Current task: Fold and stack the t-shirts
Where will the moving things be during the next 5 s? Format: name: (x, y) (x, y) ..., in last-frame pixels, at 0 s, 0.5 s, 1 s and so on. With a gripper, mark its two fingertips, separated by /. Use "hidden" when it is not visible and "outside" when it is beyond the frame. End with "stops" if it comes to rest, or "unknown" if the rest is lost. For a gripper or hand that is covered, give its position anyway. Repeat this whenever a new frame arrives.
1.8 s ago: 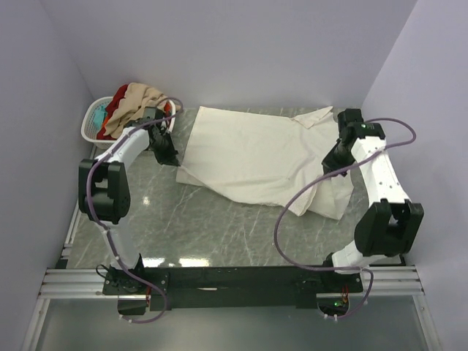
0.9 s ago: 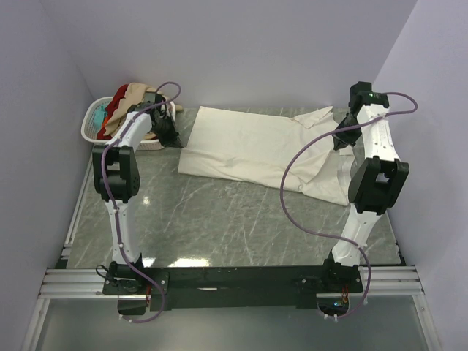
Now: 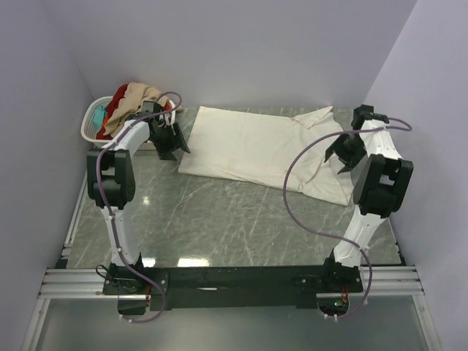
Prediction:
robot's left gripper: (177, 159)/(190, 152) (175, 167)/(186, 163) (177, 172)/(187, 168) (181, 175)/(184, 173) (183, 174)/(184, 174) (184, 174)/(184, 174) (183, 173)/(184, 173) (179, 173)/(180, 173) (167, 173)/(182, 169) (184, 165)/(199, 162) (186, 178)/(200, 175)
robot's right gripper: (326, 163)/(338, 173) (333, 186)/(344, 197) (337, 197)/(348, 207) (342, 199)/(352, 209) (342, 201)/(351, 209) (343, 203)/(348, 208) (346, 204)/(346, 204) (353, 210)/(353, 210) (355, 197)/(364, 206) (312, 181)/(319, 185) (308, 185)/(314, 188)

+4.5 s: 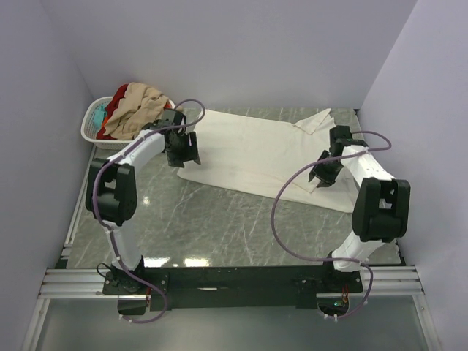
white t-shirt: (269, 157) (269, 157) (269, 157) (269, 157) (269, 157) (269, 157) (269, 157) (269, 157) (269, 157) (268, 163) (265, 177)
robot's left gripper: (185, 166)/(200, 163) (186, 178)/(201, 175) (186, 180)/(201, 176) (185, 180)/(200, 176) (185, 181)/(200, 177) (185, 181)/(200, 178) (185, 182)/(200, 178) (189, 165)/(205, 161) (194, 167)/(209, 163) (189, 176)/(204, 172) (183, 196)/(198, 190)
robot's right gripper: (311, 181)/(317, 186) (308, 185)/(314, 188) (306, 189)/(312, 193) (309, 187)/(309, 187) (304, 171)/(304, 171) (295, 165)/(295, 165) (286, 157)/(294, 163) (295, 163)/(303, 169) (297, 183)/(305, 189) (296, 190)/(304, 196) (296, 206)/(304, 213)

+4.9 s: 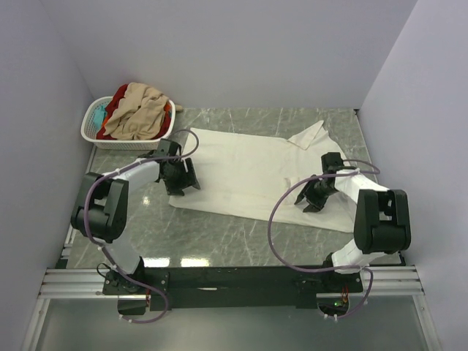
white t-shirt: (265, 176) (265, 185) (265, 189) (265, 189) (262, 203) (260, 207) stops
robot's left gripper: (184, 194)/(199, 188) (178, 209)/(194, 202) (186, 185)/(201, 178) (190, 191)/(205, 184) (182, 207)/(197, 200) (177, 214)/(194, 207) (186, 183)/(202, 175) (182, 168)/(198, 159) (177, 166)/(193, 157) stops
robot's right gripper: (296, 204)/(304, 211) (296, 216)/(304, 223) (301, 200)/(310, 206) (296, 206)/(304, 212) (294, 216)/(302, 223) (296, 219)/(304, 226) (303, 168)/(311, 174) (314, 149)/(321, 154) (315, 143)/(322, 147) (320, 142)/(324, 145) (317, 143)/(319, 144)

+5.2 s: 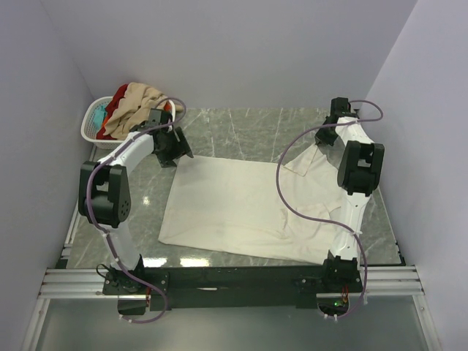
white t-shirt: (260, 207) (260, 207) (260, 207) (260, 207) (260, 207) (260, 207) (260, 206) (260, 210) (260, 218) (260, 221) (260, 223)
robot's left gripper: (177, 165)/(192, 157) (177, 155)/(190, 150) (182, 155)/(188, 154) (180, 157)/(186, 155) (183, 154)/(184, 154) (184, 154)/(184, 154) (185, 148)/(185, 148) (180, 158)/(180, 158) (173, 170)/(173, 170) (168, 183)/(168, 183) (156, 190)/(171, 186)
robot's right gripper: (317, 144)/(317, 144) (324, 149)/(324, 149) (329, 148)/(329, 148) (328, 148)/(328, 148) (327, 148)/(327, 148) (326, 147)/(326, 147) (329, 146)/(329, 146) (333, 160)/(333, 160) (332, 193)/(332, 193) (332, 210)/(332, 210) (330, 224)/(336, 229)

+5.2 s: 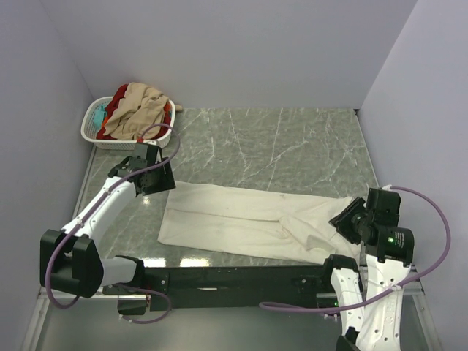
robot's left gripper: (158, 190)/(174, 186) (169, 191)/(185, 187) (170, 194)/(186, 190) stops
robot's right gripper: (331, 221)/(337, 227) (298, 220)/(304, 224) (278, 234)/(285, 237) (286, 244)/(293, 247) (298, 237)/(306, 241) (303, 221)/(311, 225) (295, 228)/(302, 232) (294, 232)/(302, 235) (297, 233)/(302, 236) (300, 232)/(302, 233) (295, 240)/(295, 240)

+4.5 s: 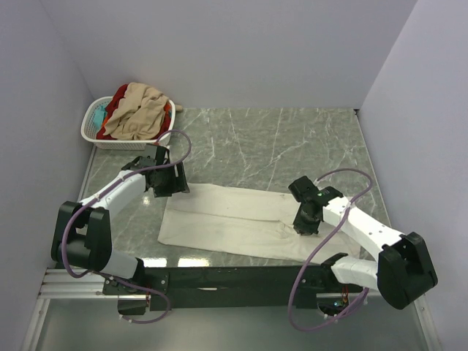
white t-shirt: (260, 223) (260, 223) (260, 223) (260, 223) (260, 223) (255, 222) (247, 218) (244, 216) (243, 215) (243, 210) (244, 207)
robot's left gripper: (172, 194)/(189, 191) (172, 195)/(189, 191) (172, 197)/(188, 193) (172, 195)/(189, 192) (183, 187)/(199, 183) (186, 191)/(200, 183) (175, 183)/(189, 175) (172, 182)/(186, 173) (170, 181)/(184, 172) (169, 181)/(183, 171) (172, 173)/(189, 165)
robot's right gripper: (300, 232)/(301, 233) (295, 239)/(295, 239) (282, 246)/(282, 246) (276, 240)/(277, 240) (297, 206)/(308, 213) (336, 195)/(346, 206) (334, 193)/(343, 202) (328, 192)/(335, 199) (331, 197)/(331, 197) (333, 191)/(333, 191) (330, 174)/(339, 182)

